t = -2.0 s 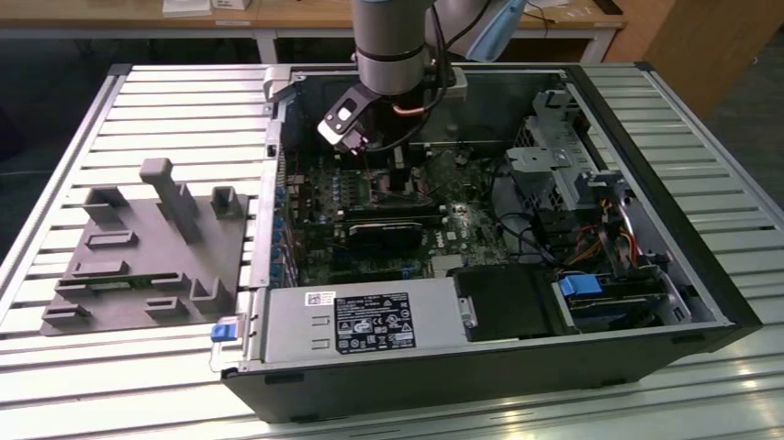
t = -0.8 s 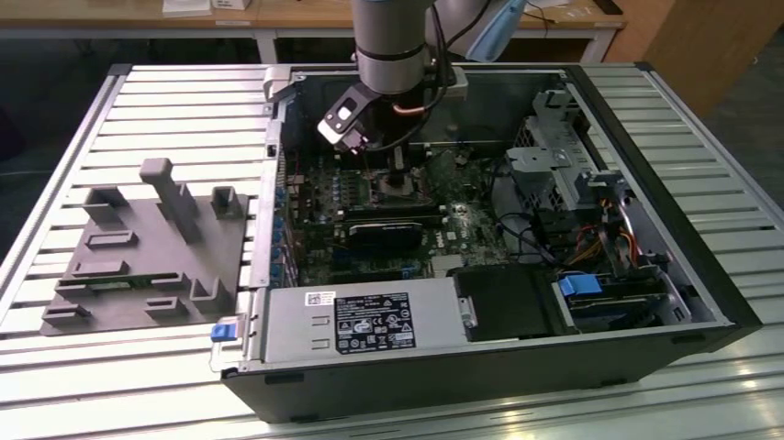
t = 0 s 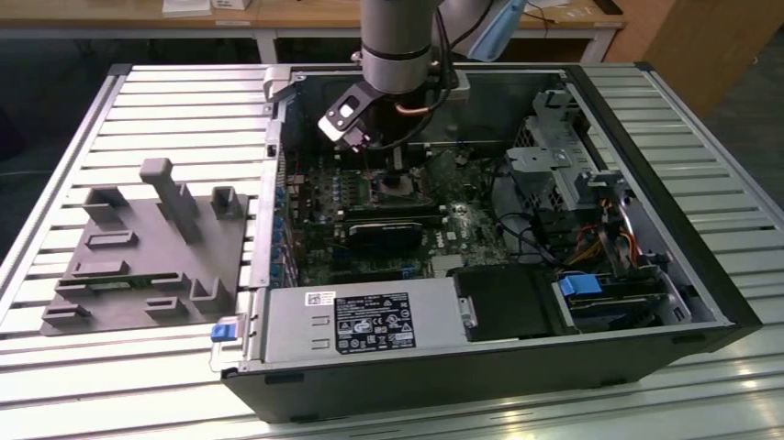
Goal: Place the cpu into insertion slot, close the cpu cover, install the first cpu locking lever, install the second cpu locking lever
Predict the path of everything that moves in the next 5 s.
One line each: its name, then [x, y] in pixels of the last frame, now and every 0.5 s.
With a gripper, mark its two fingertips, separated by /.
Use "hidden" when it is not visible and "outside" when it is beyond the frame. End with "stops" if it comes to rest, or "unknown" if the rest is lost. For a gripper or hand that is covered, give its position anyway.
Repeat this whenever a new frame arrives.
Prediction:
gripper: [394, 184]/[394, 183] [399, 183]/[399, 183] [400, 180]/[400, 180] [401, 173]/[401, 173] [401, 167]/[401, 167] [402, 162]/[402, 162] stops

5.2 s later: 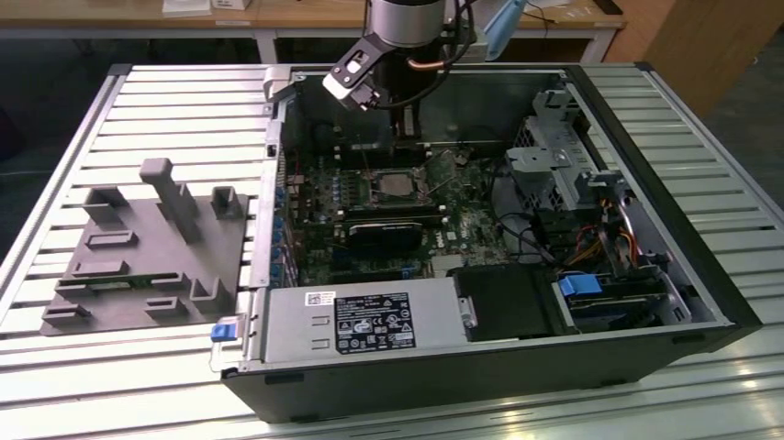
gripper: [403, 156]/[403, 156] [403, 156]/[403, 156] [412, 156]/[412, 156] [423, 156]/[423, 155] [432, 155]/[432, 155] [441, 155]/[441, 155] [450, 155]/[450, 155] [462, 154]/[462, 154] [467, 154]/[467, 154] [467, 157]/[467, 157] [468, 160]/[468, 160]

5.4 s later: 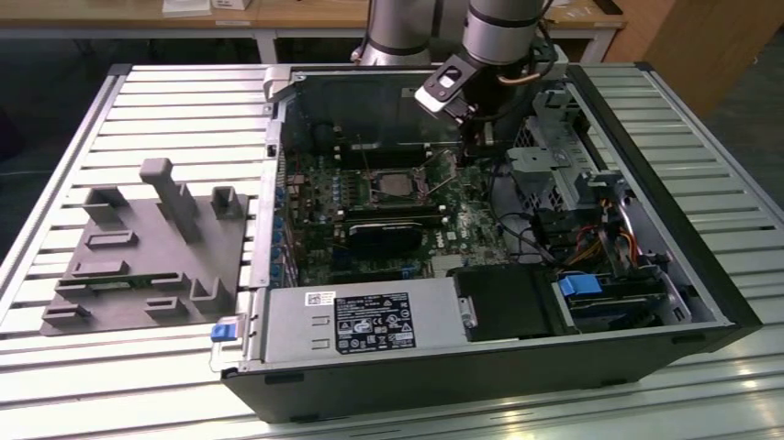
cpu locking lever: [440, 185] [438, 184] [436, 183] [434, 182] [430, 181] [426, 180] [422, 179] [418, 179] [416, 179] stops
gripper: [468, 164]/[468, 164] [467, 165]/[467, 165] [463, 166]/[462, 166] [454, 166]/[454, 166] [453, 166]/[453, 166] [444, 167]/[444, 167] [433, 167]/[433, 167] [427, 168]/[427, 168] [425, 168]/[425, 168] [421, 168]/[421, 168] [414, 170]/[414, 169]

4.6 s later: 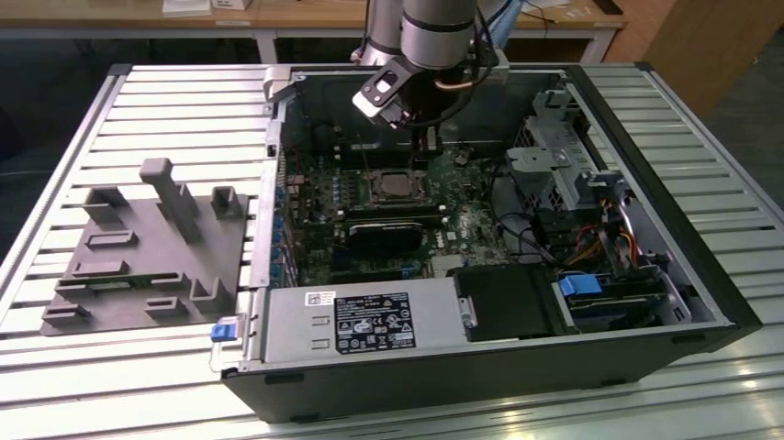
gripper: [420, 169]/[420, 169] [412, 170]/[412, 170] [407, 172]/[407, 172] [402, 174]/[402, 174] stops

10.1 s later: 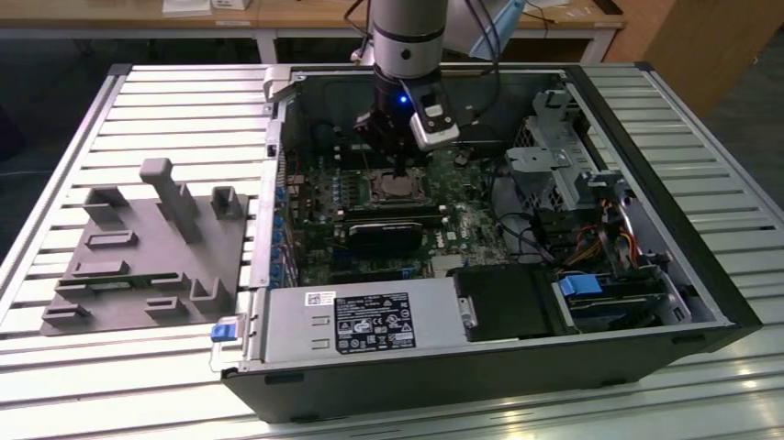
gripper: [402, 173]/[402, 173] [402, 172]/[402, 172] [402, 171]/[402, 171] [402, 171]/[402, 171] [402, 171]/[402, 171] [401, 171]/[401, 171] [391, 172]/[391, 172] [379, 172]/[378, 172] [368, 172]/[368, 172] [364, 171]/[364, 171] [364, 167]/[364, 167]

